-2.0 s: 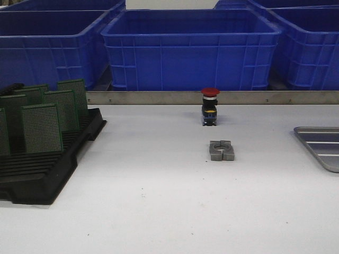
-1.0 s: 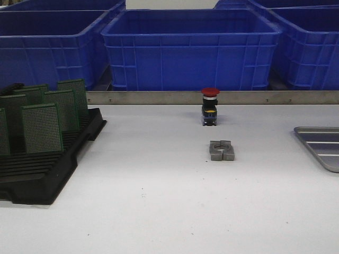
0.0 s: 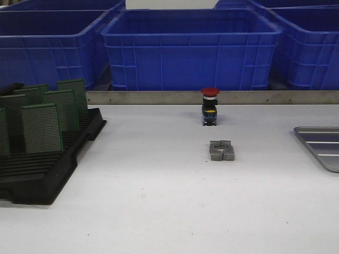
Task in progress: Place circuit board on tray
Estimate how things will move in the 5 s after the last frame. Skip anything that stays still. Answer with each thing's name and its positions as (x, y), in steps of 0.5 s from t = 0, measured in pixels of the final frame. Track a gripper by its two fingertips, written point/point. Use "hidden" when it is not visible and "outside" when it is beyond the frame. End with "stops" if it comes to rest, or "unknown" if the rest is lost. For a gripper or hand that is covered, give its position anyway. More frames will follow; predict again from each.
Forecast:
green perforated circuit board: (42, 129) (42, 129) (42, 129) (42, 129) (42, 129) (42, 129) (42, 129) (51, 116) (69, 86) (119, 39) (182, 30)
left gripper: outside outside outside (17, 93)/(29, 79) (23, 104)/(35, 89) (28, 118)/(39, 103) (34, 121)/(39, 112) (44, 109)/(46, 105) (59, 80)/(61, 77) (107, 30)/(109, 27) (167, 17)/(170, 14)

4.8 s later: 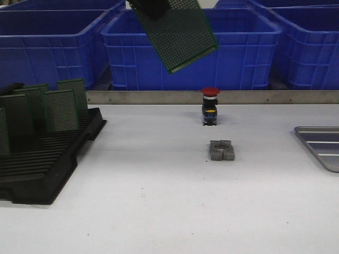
green perforated circuit board: (175, 29) (195, 32) (210, 35) (210, 35) (210, 35) (210, 35) (210, 35) (210, 35) (213, 34) (253, 39) (321, 57)
left gripper: (160, 16)/(163, 13) (179, 19)/(182, 16) (194, 22)/(197, 19) (194, 22)/(197, 19) (194, 22)/(197, 19) (194, 22)/(197, 19) (194, 22)/(197, 19) (194, 22)/(197, 19) (193, 23)/(200, 16) (192, 25)/(202, 13) (192, 25)/(202, 12)
right gripper: outside outside outside outside outside outside (250, 24)/(260, 39) (220, 42)/(227, 52) (220, 44)/(226, 52) (259, 49)/(263, 55) (324, 55)/(326, 59)

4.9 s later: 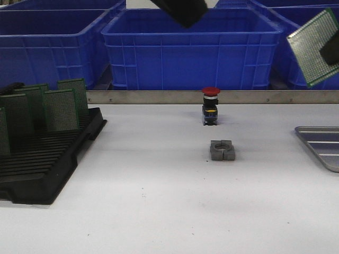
green perforated circuit board: (319, 48) (327, 86) (335, 125) (338, 143) (337, 148) (336, 150) stops
left gripper: (192, 25)/(202, 13) (192, 24)/(203, 11) (193, 23)/(204, 10) (186, 22)/(198, 9) (175, 20)/(186, 9) (121, 32)/(130, 18) (46, 68)/(55, 49) (46, 94)/(53, 75) (51, 99)/(57, 79) (52, 112)/(58, 95) (55, 109)/(58, 100)
right gripper: (324, 55)/(326, 59) outside outside outside outside (331, 126)/(333, 130) stops

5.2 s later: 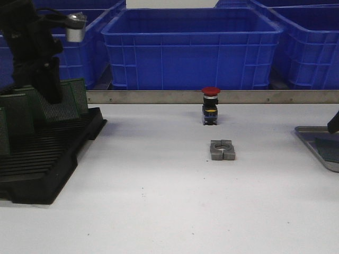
green perforated circuit board: (58, 103) (95, 35) (186, 28) (198, 40) (200, 43) (200, 43) (200, 43) (201, 43) (202, 45) (212, 43) (299, 52)
left gripper: (56, 102)/(57, 98) (93, 35)/(94, 32) (182, 24)/(184, 21) (194, 39)/(197, 35) (197, 42)/(199, 38) (197, 42)/(199, 38) (197, 42)/(199, 38) (197, 42)/(199, 38) (196, 45)/(200, 40) (199, 48)/(206, 40) (199, 49)/(206, 41)
right gripper: (329, 125)/(332, 130) (329, 125)/(332, 130) (328, 125)/(331, 131) (296, 76)/(309, 97) (266, 50)/(274, 64) (236, 38)/(240, 46) (216, 39)/(221, 48) (212, 41)/(215, 47) (212, 42)/(215, 48) (222, 41)/(225, 46) (307, 47)/(309, 52)

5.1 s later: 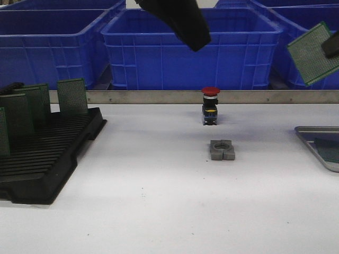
green perforated circuit board: (317, 53) (338, 116) (334, 140) (331, 149) stops
right gripper: (324, 48)/(326, 53) outside outside (337, 111)/(338, 116) outside outside outside outside outside outside outside

